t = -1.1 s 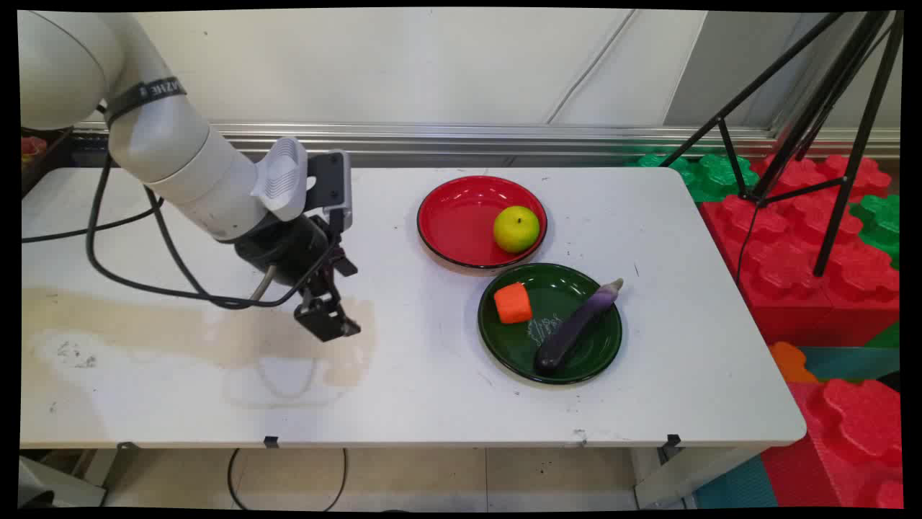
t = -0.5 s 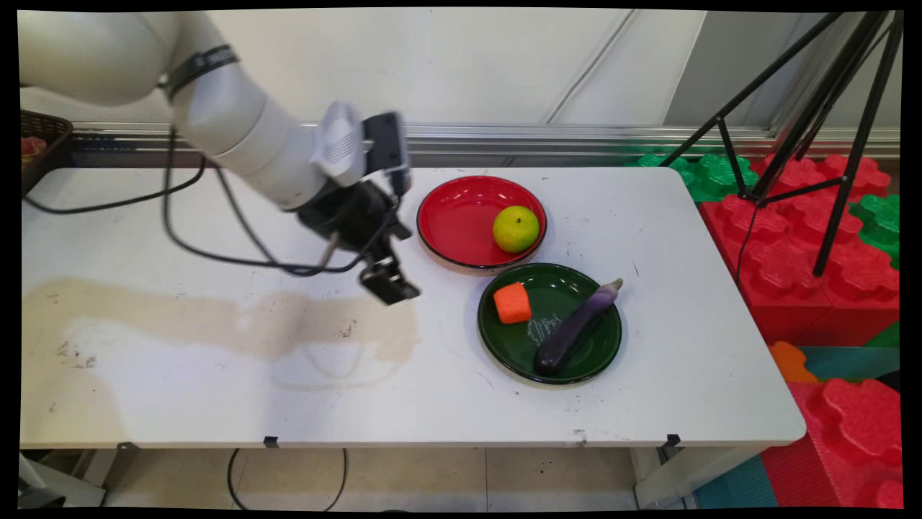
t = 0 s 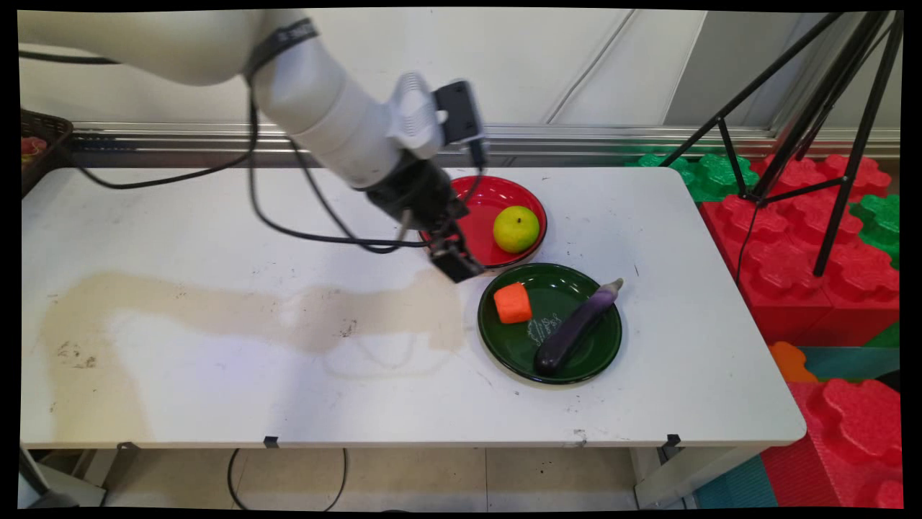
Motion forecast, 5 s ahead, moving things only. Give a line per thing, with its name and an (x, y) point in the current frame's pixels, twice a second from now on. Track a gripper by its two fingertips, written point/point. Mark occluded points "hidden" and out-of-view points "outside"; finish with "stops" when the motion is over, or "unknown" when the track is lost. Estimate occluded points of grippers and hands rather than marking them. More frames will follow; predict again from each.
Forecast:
purple eggplant: (573, 327) (573, 327) (573, 327) (573, 327) (573, 327) (573, 326) (571, 325) (565, 306) (552, 266) (509, 213) (467, 167)
robot gripper: (475, 272)/(462, 213) (527, 288)/(511, 231) (565, 311)/(545, 255) (587, 334)/(557, 286) (593, 348)/(558, 306) (591, 346)/(560, 313) (584, 336)/(565, 313) (576, 312)/(563, 295) (565, 273)/(552, 256) (523, 218)/(511, 203) (483, 169)/(469, 155)

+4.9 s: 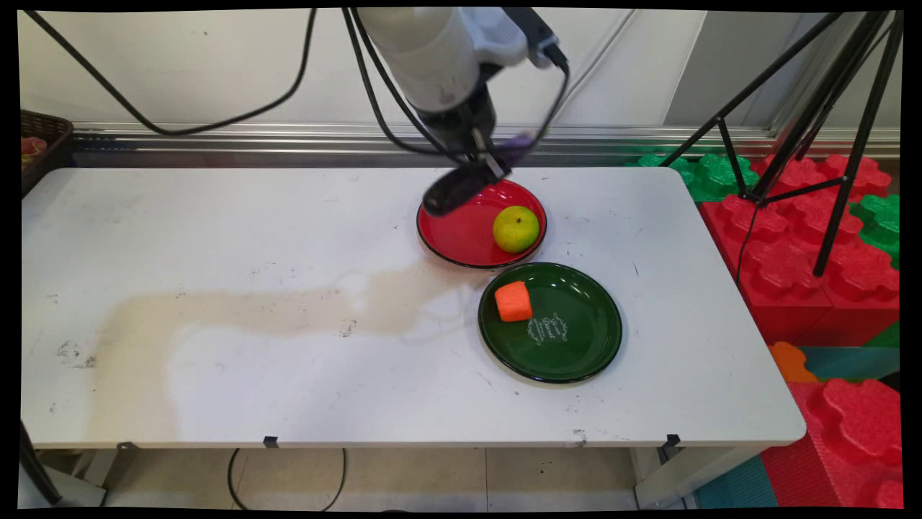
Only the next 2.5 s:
purple eggplant: (474, 176) (448, 142) (448, 150) (455, 166) (463, 185) (465, 195)
robot gripper: (490, 177)/(477, 163) (464, 145)/(447, 133) (461, 151)/(443, 141) (467, 166)/(449, 159) (475, 185)/(456, 178) (478, 193)/(458, 187)

